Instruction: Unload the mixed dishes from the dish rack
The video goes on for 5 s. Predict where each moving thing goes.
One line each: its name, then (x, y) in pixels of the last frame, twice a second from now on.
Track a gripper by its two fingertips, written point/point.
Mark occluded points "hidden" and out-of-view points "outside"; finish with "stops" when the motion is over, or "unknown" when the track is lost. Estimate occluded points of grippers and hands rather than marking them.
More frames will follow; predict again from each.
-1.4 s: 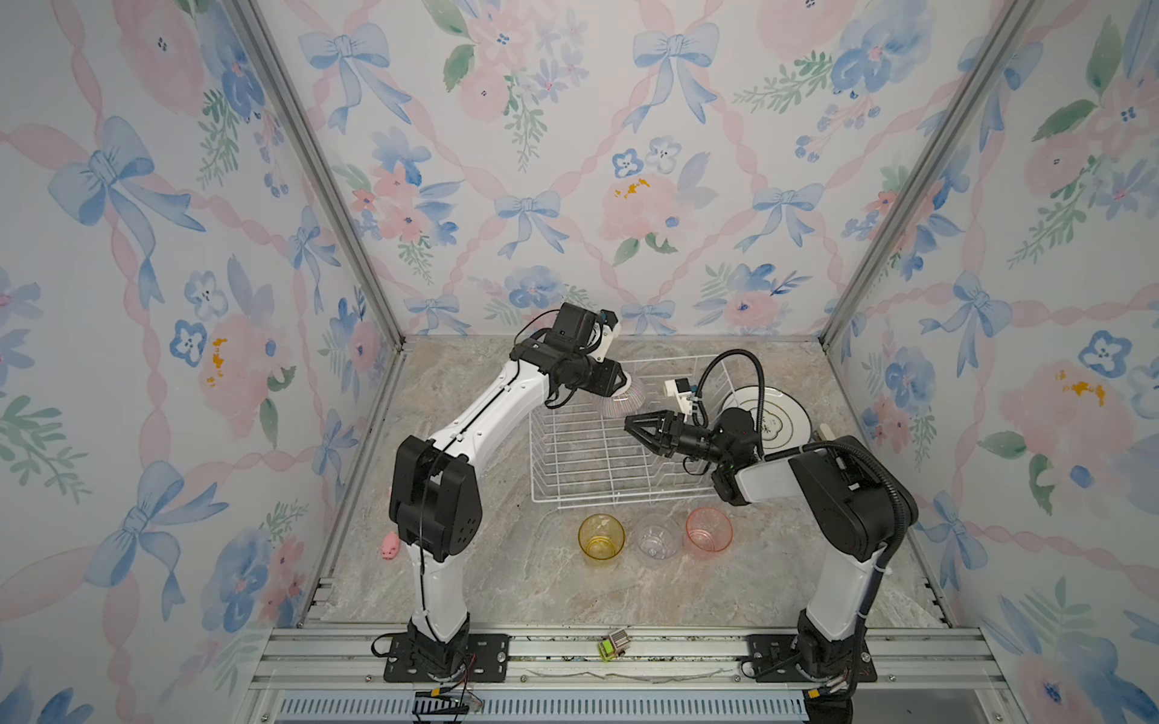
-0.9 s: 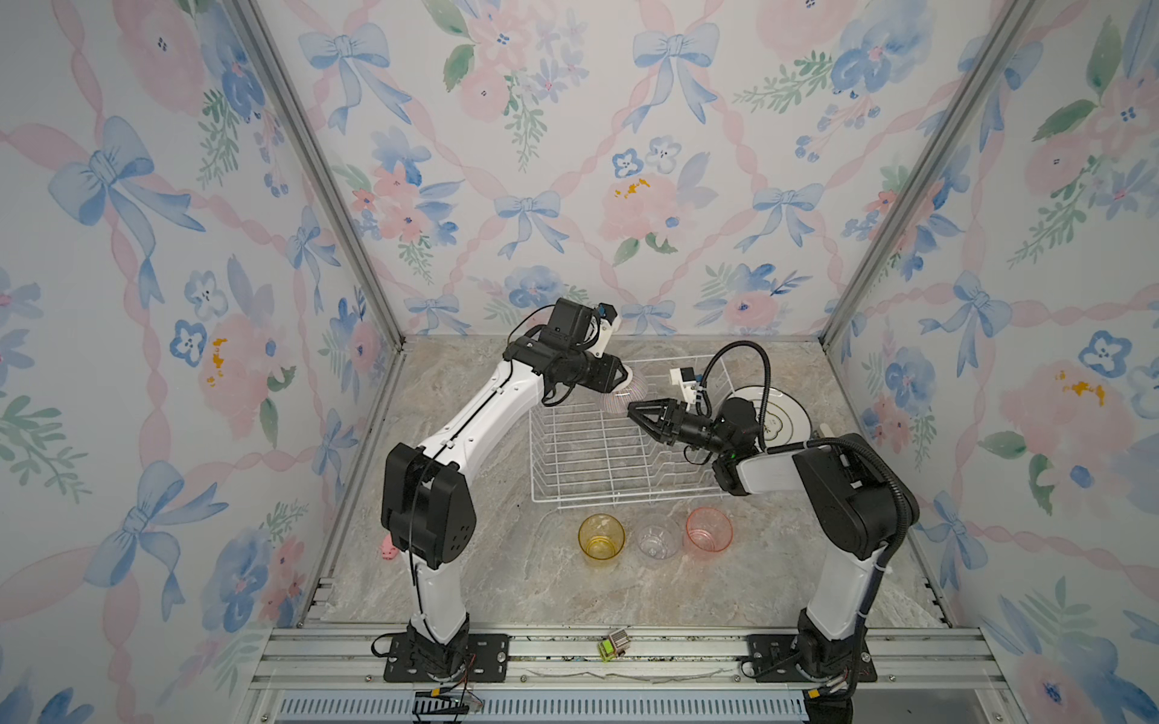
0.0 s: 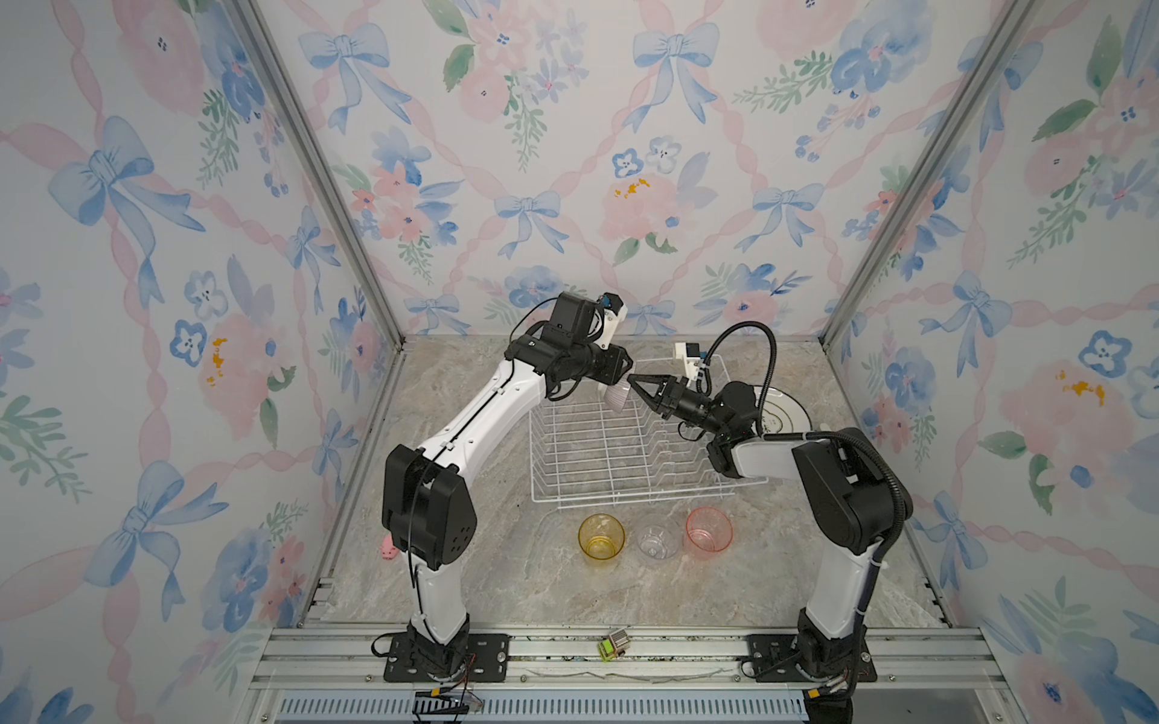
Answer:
pale purple glass bowl: (618, 387) (618, 387) (618, 400) (576, 467) (551, 514) (534, 552) stops
robot's left gripper: (617, 360)/(632, 365) (605, 359)/(623, 364) (555, 362)/(576, 367) (464, 406)/(490, 403) (448, 411)/(474, 406) (446, 410)/(472, 405) (448, 408)/(474, 403) (451, 408)/(476, 404) stops
robot's right gripper: (630, 377)/(630, 377) (629, 378)/(629, 379) (613, 407)/(613, 407) (575, 506)/(576, 505) (538, 574)/(538, 573) (537, 597)/(537, 596) (539, 586)/(539, 585) (531, 574)/(531, 573) (533, 574)/(532, 571) (535, 582)/(533, 566) (561, 498)/(571, 468)

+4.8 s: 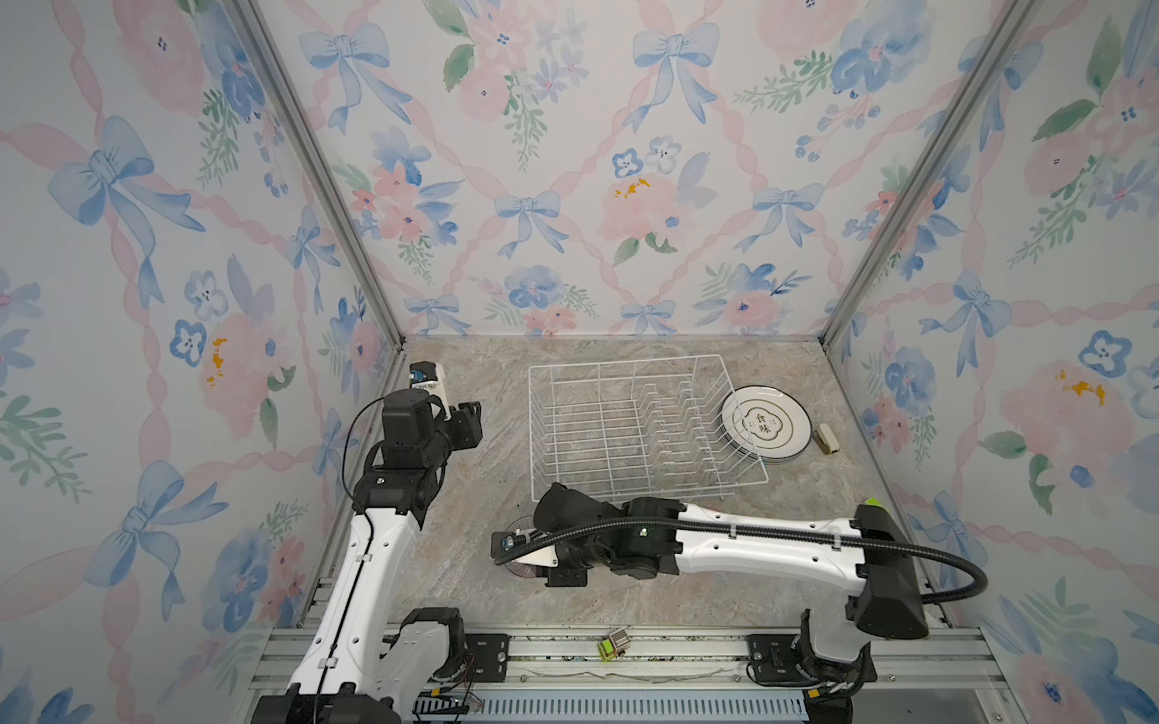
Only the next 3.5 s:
robot's left gripper: (453, 411)/(478, 406) (443, 426)/(489, 418) (433, 480)/(478, 470) (444, 456)/(488, 453) (449, 446)/(495, 447) stops
robot's right gripper: (531, 562)/(531, 541) (701, 410)/(736, 391) (792, 418)/(837, 426) (790, 436)/(835, 447) (776, 461)/(819, 470) (756, 444)/(797, 449) (752, 432)/(797, 437) (752, 433)/(797, 437)

